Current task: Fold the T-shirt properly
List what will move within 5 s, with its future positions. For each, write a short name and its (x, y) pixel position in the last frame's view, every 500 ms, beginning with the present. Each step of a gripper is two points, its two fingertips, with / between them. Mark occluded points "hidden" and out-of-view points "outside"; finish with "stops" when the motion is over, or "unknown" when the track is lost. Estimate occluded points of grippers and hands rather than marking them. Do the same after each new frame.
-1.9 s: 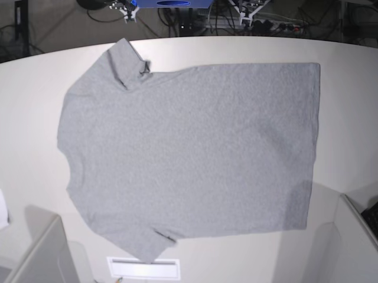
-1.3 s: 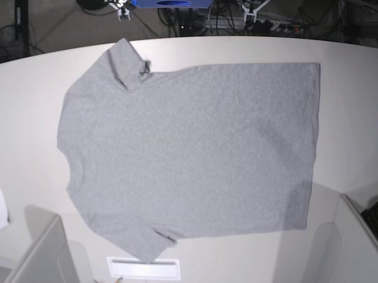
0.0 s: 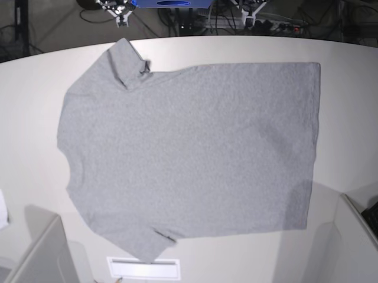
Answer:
robot's left gripper: (240, 1)/(240, 1) (243, 2)/(243, 2) outside outside outside (314, 28)/(314, 28) (326, 49)/(325, 49) (342, 62)/(342, 62) (348, 69)/(321, 78) (330, 68)/(309, 79) (323, 65)/(306, 76)
robot's right gripper: (126, 2)/(126, 2) outside outside outside outside (61, 26)/(61, 26) (60, 82)/(60, 82) (58, 101)/(54, 90) (74, 88)/(68, 77) (89, 88)/(83, 79) (90, 79)/(90, 79)

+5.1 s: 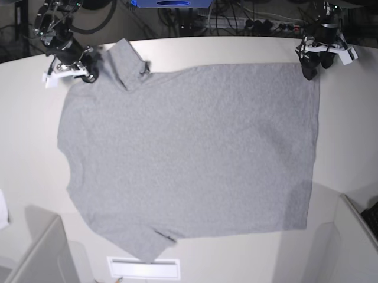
grey T-shirt: (185, 150) (185, 150) (187, 146) (187, 144) (187, 147) (188, 156) (188, 164) (188, 169) (188, 171) stops
robot's left gripper: (322, 68)/(307, 78) (311, 76)/(304, 80) (308, 76)/(307, 76) (311, 78)/(311, 78) (300, 93)/(299, 94) (307, 111)/(306, 111) (313, 120)/(312, 120) (325, 124)/(325, 125) (323, 131)/(323, 132) (321, 135)/(320, 136) (323, 142)/(322, 143)
robot's right gripper: (90, 79)/(90, 79) (90, 79)/(90, 79) (88, 75)/(88, 75) (86, 82)/(86, 82) (90, 97)/(90, 97) (87, 123)/(87, 122) (87, 138)/(87, 137) (91, 152)/(91, 152) (99, 161)/(99, 160) (95, 168)/(95, 168) (96, 173)/(96, 172)

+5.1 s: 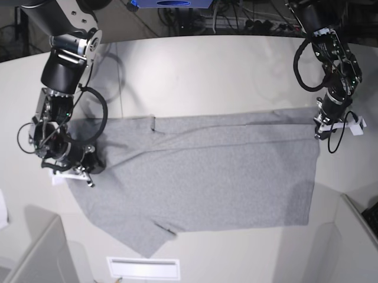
grey T-shirt: (188, 174) (188, 175) (188, 175) (188, 175) (188, 175) (188, 175) (188, 175) (188, 175) (187, 182) (189, 170) (191, 155)
robot's left gripper: (321, 139)/(321, 140) (324, 143)/(320, 149) (336, 148)/(325, 162) (338, 100)/(332, 113) (322, 115)/(316, 128) (322, 115)/(316, 128) (320, 116)/(316, 124) (317, 117)/(317, 118) (316, 149)/(316, 150) (328, 141)/(327, 142) (322, 100)/(322, 100)
robot's right gripper: (97, 173)/(97, 173) (95, 180)/(91, 172) (69, 160)/(66, 151) (73, 116)/(72, 106) (65, 116)/(64, 107) (69, 133)/(69, 124) (69, 134)/(69, 125) (69, 129)/(69, 128) (60, 151)/(60, 150) (62, 158)/(62, 157) (66, 103)/(66, 102)

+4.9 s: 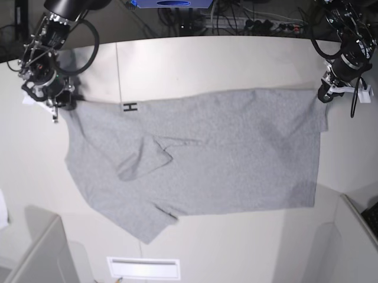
grey T-shirt: (191, 157) (191, 146) (192, 135) (192, 126) (191, 118) (191, 114) stops
robot's left gripper: (323, 102)/(322, 102) (328, 93)/(328, 94) (328, 79)/(328, 79) (328, 71)/(327, 71) (328, 64)/(327, 64) (330, 63)/(329, 63) (346, 58)/(332, 70) (373, 85)/(358, 101) (337, 124)/(337, 124) (337, 119)/(337, 119) (338, 119)/(338, 119)
robot's right gripper: (66, 111)/(66, 110) (60, 104)/(60, 103) (59, 92)/(59, 91) (62, 75)/(62, 74) (61, 69)/(61, 68) (62, 66)/(62, 66) (59, 69)/(57, 59) (48, 121)/(45, 111) (72, 188)/(63, 177) (95, 186)/(82, 183) (105, 184)/(92, 182)

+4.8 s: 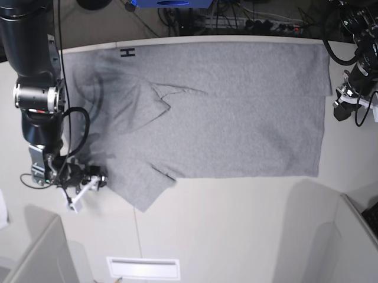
grey T-shirt: (191, 114) (191, 114) (191, 114) (191, 114) (191, 114) (191, 114) (191, 114) (190, 116) (190, 114) (190, 111) (190, 107)
robot's left gripper: (338, 119)/(338, 119) (338, 120)/(338, 120) (350, 124)/(345, 128) (330, 170)/(310, 182) (320, 176)/(301, 185) (311, 174)/(310, 174) (306, 172)/(305, 172) (303, 175)/(301, 175) (319, 171)/(318, 171) (329, 165)/(328, 165) (330, 148)/(329, 148)
robot's right gripper: (102, 184)/(89, 182) (103, 182)/(94, 182) (99, 182)/(99, 182) (99, 182)/(99, 182) (99, 183)/(99, 183) (99, 183)/(99, 183) (94, 183)/(93, 183) (94, 193)/(94, 193) (96, 188)/(96, 188) (89, 184)/(89, 184) (88, 176)/(88, 176)

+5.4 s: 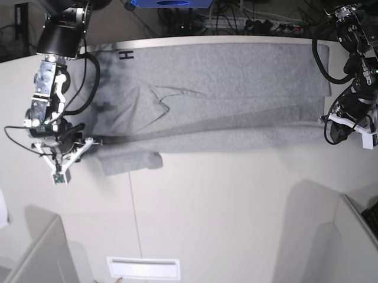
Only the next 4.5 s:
grey T-shirt: (191, 100) (191, 96) (191, 91) (192, 85) stops
robot's left gripper: (334, 140)/(333, 141) (340, 142)/(339, 142) (338, 129)/(337, 130) (346, 113)/(345, 113) (342, 105)/(341, 105) stops
robot's right gripper: (78, 165)/(77, 165) (66, 157)/(66, 157) (72, 138)/(71, 138) (69, 122)/(69, 122) (75, 114)/(75, 114) (89, 107)/(74, 101) (87, 113)/(78, 109) (81, 109)/(81, 109) (88, 114)/(78, 109) (84, 116)/(84, 116)

